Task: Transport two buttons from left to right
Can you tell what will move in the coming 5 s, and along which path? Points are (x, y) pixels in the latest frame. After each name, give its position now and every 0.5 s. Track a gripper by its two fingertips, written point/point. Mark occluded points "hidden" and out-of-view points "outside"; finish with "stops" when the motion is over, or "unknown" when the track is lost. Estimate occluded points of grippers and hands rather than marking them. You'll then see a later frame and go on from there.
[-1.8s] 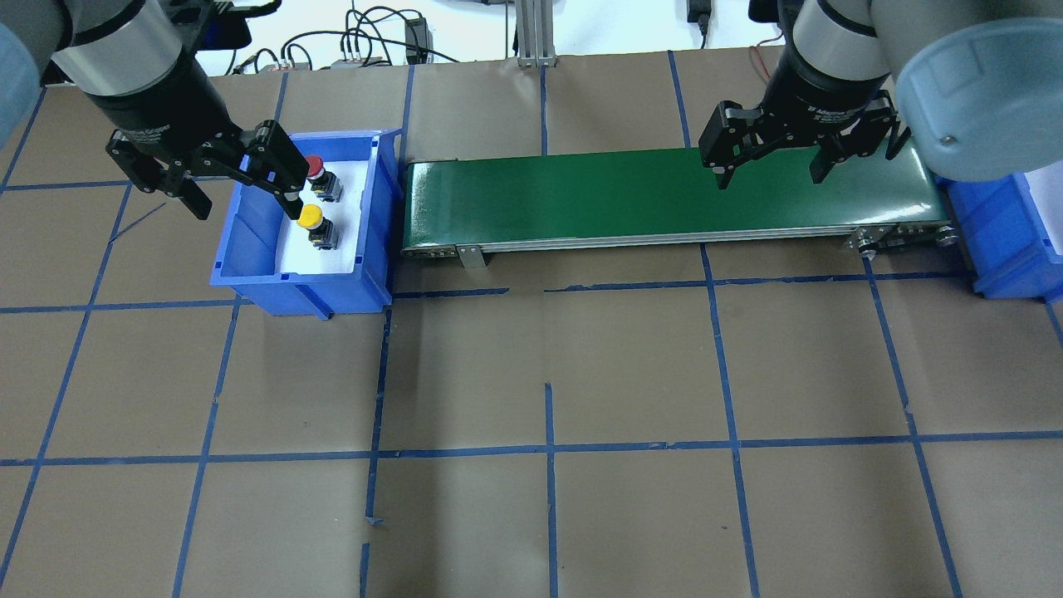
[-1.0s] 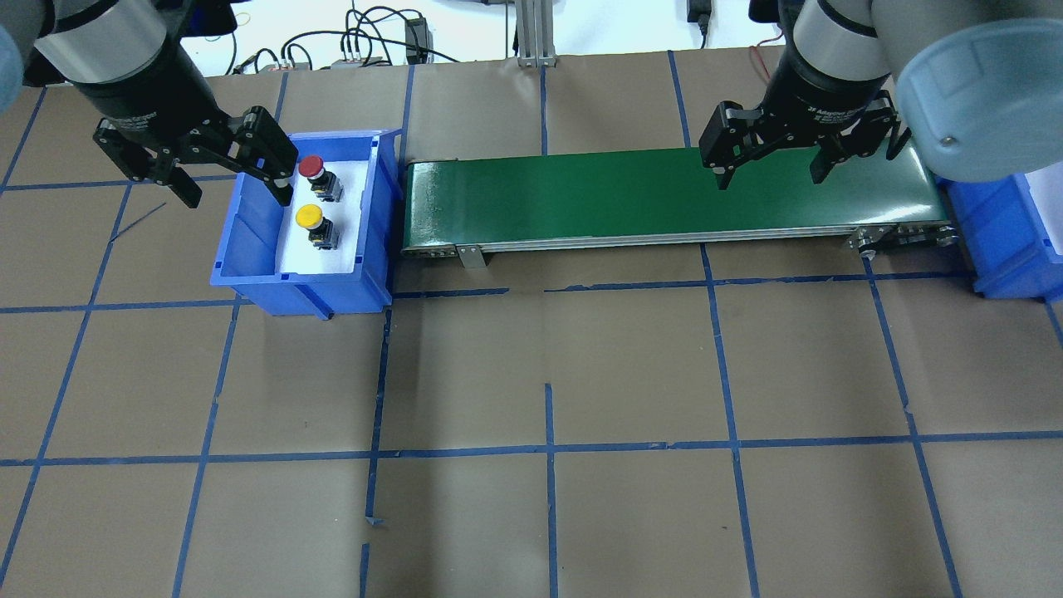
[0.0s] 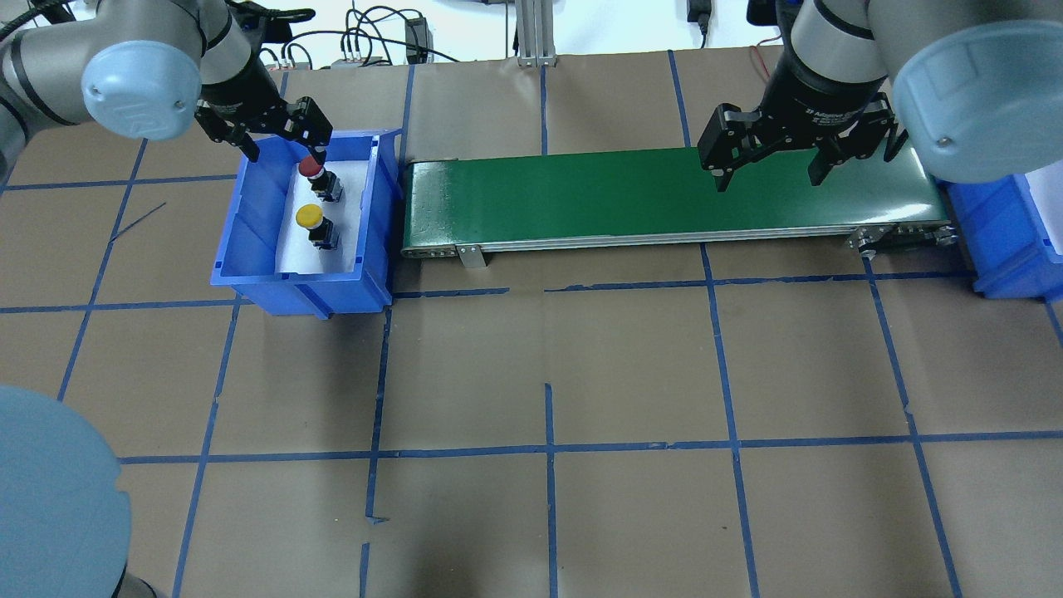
red push button: (321, 176) (321, 176) (321, 176) (321, 176) (321, 176) (321, 176) (323, 176) (300, 145) (332, 129) (412, 134) (444, 156)
robot's left gripper: (259, 156)/(321, 158) (269, 149)/(326, 151) (276, 153)/(331, 155) (280, 154)/(334, 155) (283, 159)/(337, 160) (288, 164)/(339, 164) (309, 164)/(332, 163) (286, 133)/(312, 131) (300, 96)/(331, 93) (397, 121)/(427, 115) (430, 145)/(456, 140)

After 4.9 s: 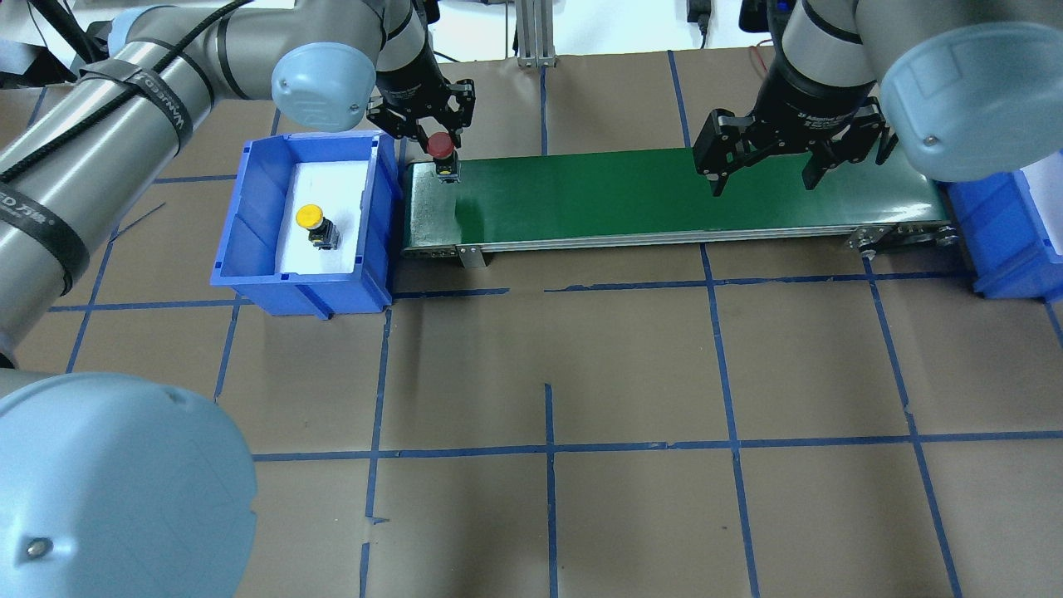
red push button: (443, 156) (446, 159) (448, 163) (448, 166) (451, 170) (458, 173) (466, 173) (475, 172) (482, 171) (491, 171) (500, 171)
robot's left gripper: (429, 144)/(455, 139) (433, 147)/(459, 143) (435, 151)/(460, 147) (435, 154)/(461, 150) (436, 161)/(462, 157) (418, 152)/(474, 142) (386, 114)/(447, 103) (301, 126)/(362, 117) (281, 171)/(340, 165) (281, 193)/(340, 189) (285, 203)/(343, 199)

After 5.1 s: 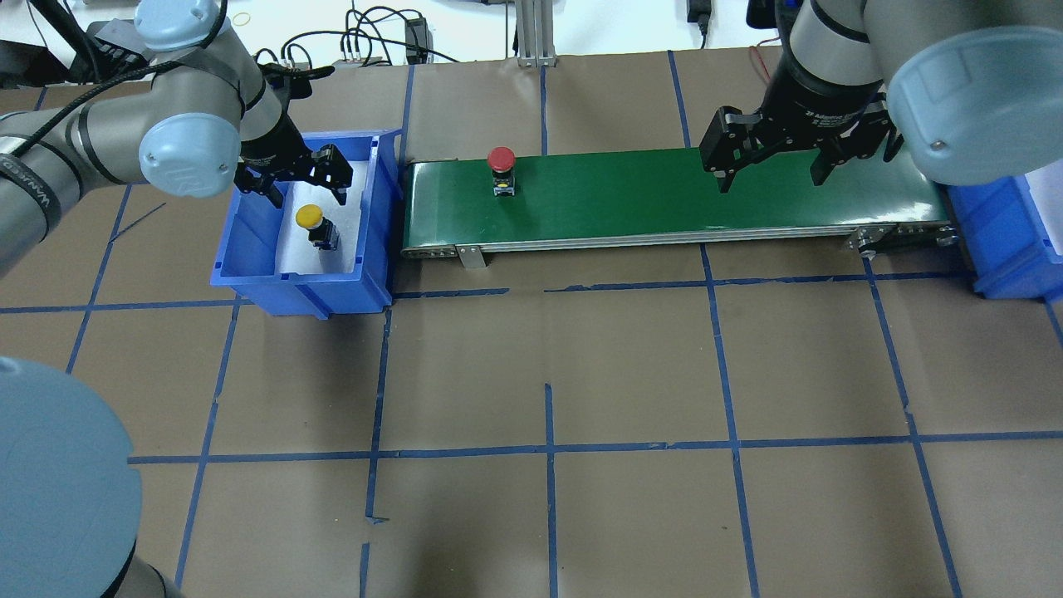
red push button: (502, 171) (512, 170) (522, 170) (532, 169) (540, 169) (548, 169) (556, 169) (565, 169) (573, 168) (579, 168) (592, 168)
yellow push button: (316, 226) (316, 226) (316, 226) (316, 226) (316, 226) (311, 213) (302, 195) (284, 166) (373, 162) (422, 167) (436, 169)
robot's left gripper: (286, 204)/(343, 201) (287, 209)/(345, 206) (286, 215)/(343, 213) (278, 220)/(334, 218) (278, 217)/(333, 214) (294, 216)/(325, 213) (284, 184)/(311, 182) (261, 150)/(292, 147) (350, 148)/(382, 146) (419, 159)/(447, 159) (424, 158)/(451, 159)
robot's right gripper: (725, 183)/(811, 177) (725, 183)/(811, 176) (729, 185)/(815, 178) (732, 186)/(817, 179) (735, 187)/(821, 179) (737, 187)/(823, 180) (736, 189)/(821, 182) (742, 189)/(829, 181) stops

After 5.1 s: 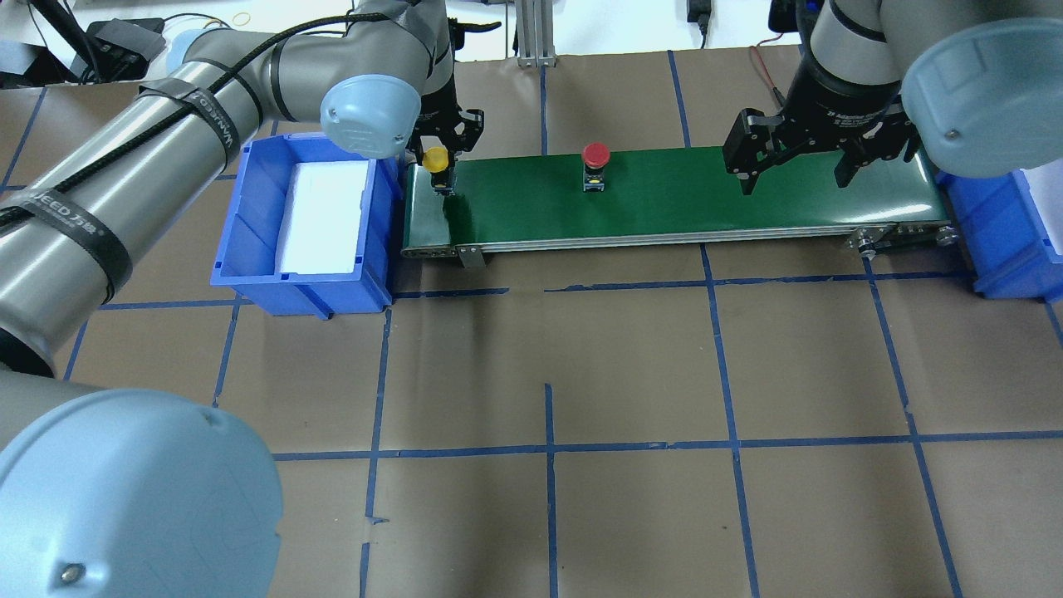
red push button: (595, 168) (601, 167) (611, 166) (618, 166) (630, 165) (638, 164) (648, 164) (656, 163) (664, 163) (674, 163) (684, 163)
yellow push button: (438, 169) (441, 174) (448, 176) (457, 176) (469, 176) (477, 176) (485, 175) (493, 174) (500, 174) (511, 174) (521, 174)
robot's left gripper: (424, 158)/(451, 159) (421, 158)/(450, 158) (400, 141)/(462, 142) (332, 123)/(404, 125) (218, 155)/(301, 158) (181, 167)/(271, 171) stops
robot's right gripper: (749, 187)/(836, 180) (746, 186)/(833, 179) (755, 165)/(842, 165) (757, 154)/(846, 162) (784, 130)/(877, 130) (877, 88)/(973, 85) (960, 105)/(1051, 90) (928, 129)/(989, 106) (902, 148)/(945, 119) (900, 154)/(924, 113) (905, 147)/(918, 100)

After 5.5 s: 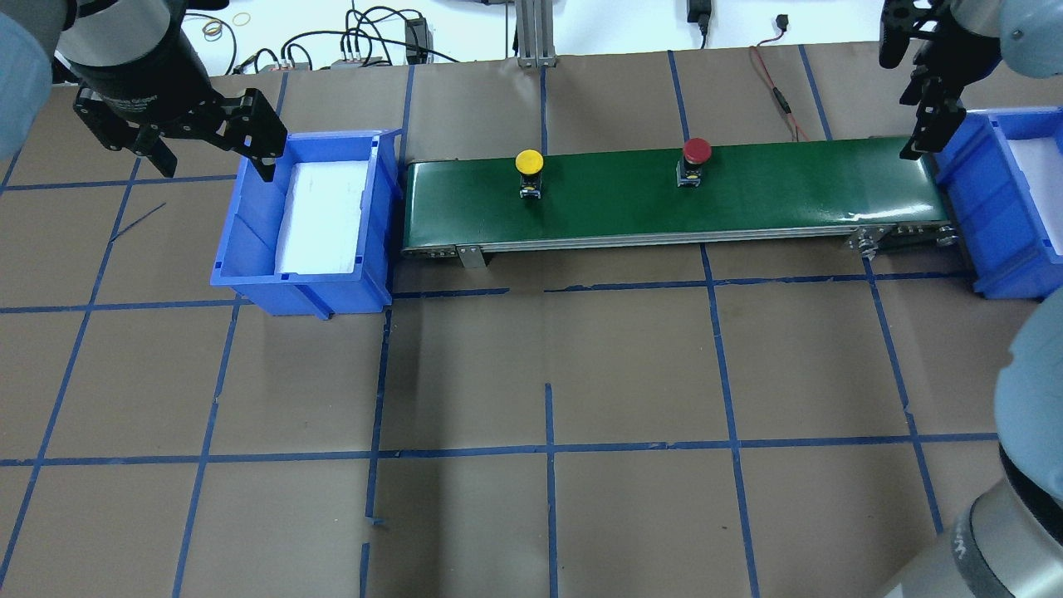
red push button: (693, 163) (703, 161) (710, 161) (722, 160) (732, 159) (741, 159) (752, 158) (761, 158) (767, 158) (777, 157) (785, 156)
yellow push button: (530, 174) (540, 173) (547, 173) (560, 173) (568, 171) (579, 171) (589, 171) (597, 170) (603, 169) (613, 169) (621, 169)
robot's right gripper: (910, 154)/(908, 103) (904, 159)/(899, 107) (902, 162)/(896, 110) (900, 164)/(893, 113) (898, 165)/(891, 113) (897, 165)/(890, 113) (897, 166)/(889, 114) (897, 164)/(887, 113) (893, 165)/(874, 115) (887, 167)/(867, 117) (882, 168)/(864, 118)

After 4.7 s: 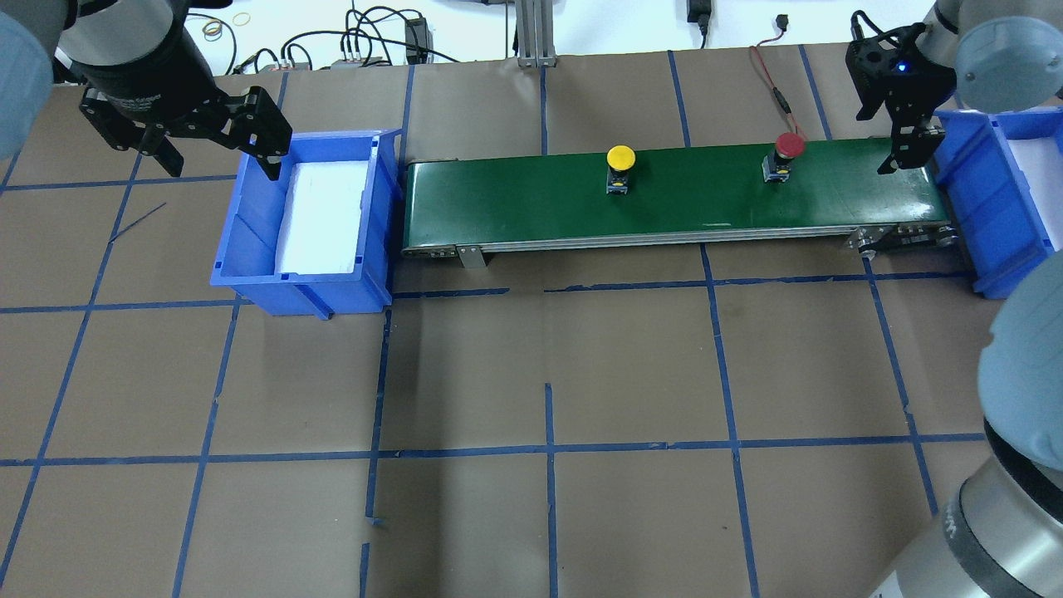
red push button: (782, 156) (787, 156) (798, 156) (809, 155) (821, 154) (831, 154) (841, 154) (851, 154) (857, 154) (866, 151) (935, 126)
yellow push button: (618, 169) (622, 169) (635, 168) (646, 168) (657, 168) (667, 166) (677, 166) (686, 166) (693, 166) (703, 165) (714, 164)
robot's right gripper: (886, 168)/(866, 118) (880, 168)/(862, 118) (873, 169)/(857, 119) (869, 170)/(854, 120) (859, 170)/(846, 120) (853, 171)/(841, 121) (849, 173)/(837, 124) (846, 175)/(835, 127) (860, 179)/(848, 133) (869, 176)/(859, 145) (925, 149)/(918, 125)

